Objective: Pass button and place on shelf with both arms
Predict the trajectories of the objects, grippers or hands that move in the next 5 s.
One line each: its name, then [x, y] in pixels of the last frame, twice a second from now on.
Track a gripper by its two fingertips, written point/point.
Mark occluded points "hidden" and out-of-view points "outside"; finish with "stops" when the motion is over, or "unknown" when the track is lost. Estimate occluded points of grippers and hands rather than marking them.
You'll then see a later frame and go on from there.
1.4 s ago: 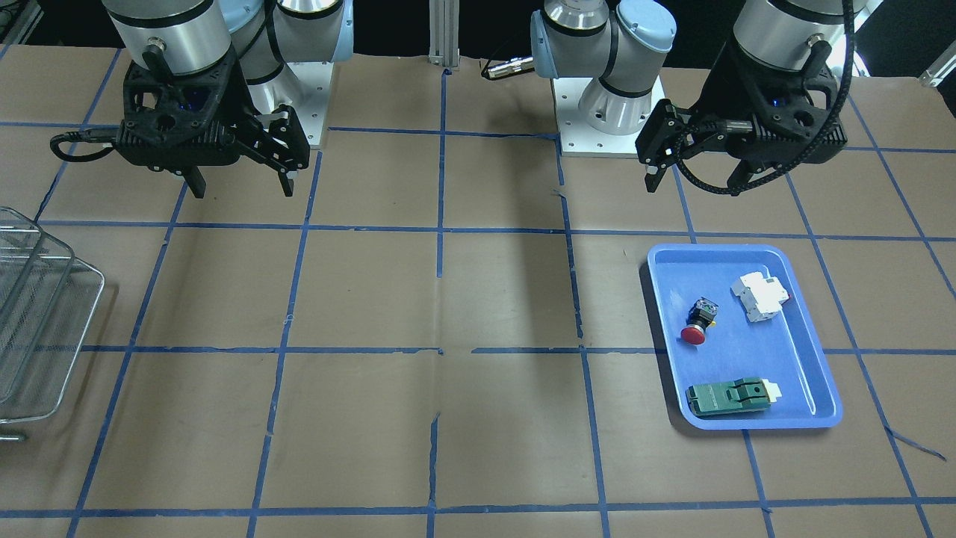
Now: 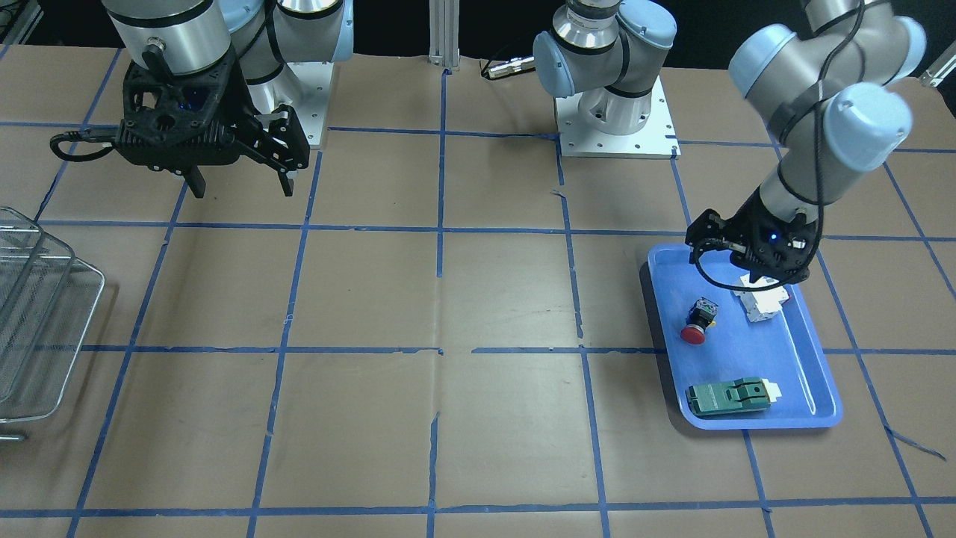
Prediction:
red push button: [699, 320] [699, 320] [699, 320] [699, 320] [676, 314] [652, 309] [628, 304] [501, 263] [425, 222] [407, 211] [406, 210]
robot's left gripper: [747, 277]/[692, 260] [736, 307]/[687, 284] [735, 315]/[689, 292] [727, 318]/[684, 296] [712, 316]/[691, 305] [709, 319]/[690, 308] [633, 295]/[615, 282] [472, 236]/[462, 218] [399, 186]/[397, 166] stops

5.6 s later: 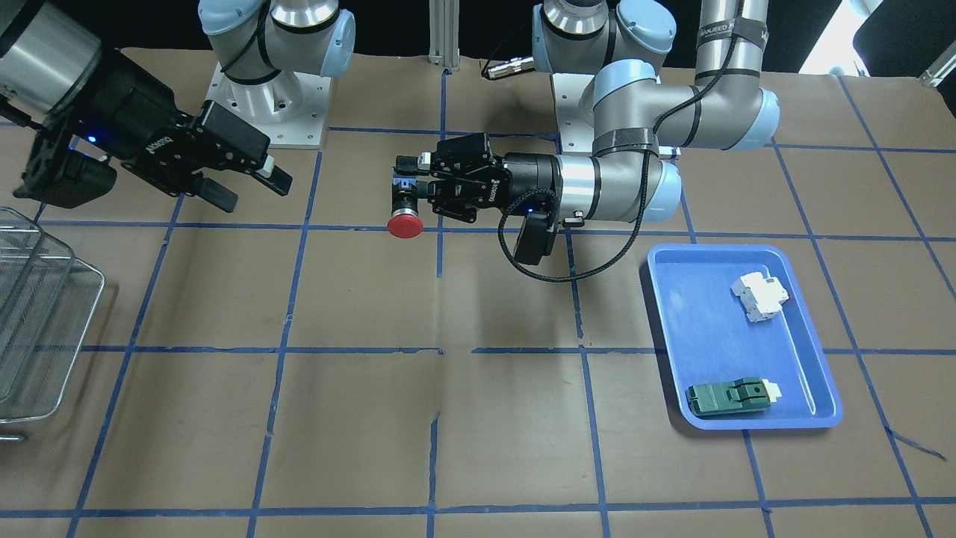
red push button: [405, 209] [404, 208] [404, 206] [403, 205] [404, 205] [405, 206] [332, 205] [239, 204] [149, 203] hidden hidden
robot's left gripper: [393, 186]/[393, 165] [392, 183]/[391, 162] [391, 181]/[391, 160] [391, 180]/[391, 159] [391, 180]/[391, 159] [391, 181]/[391, 160] [395, 187]/[395, 155] [411, 196]/[412, 152] [499, 261]/[484, 227] [604, 287]/[557, 266] [704, 214]/[637, 206]
robot's right gripper: [287, 190]/[235, 205] [406, 208]/[356, 242] [426, 232]/[375, 268] [430, 198]/[381, 231] [431, 199]/[383, 232] [425, 213]/[401, 228] [422, 214]/[400, 229] [376, 225]/[353, 239] [158, 216]/[122, 221] outside outside

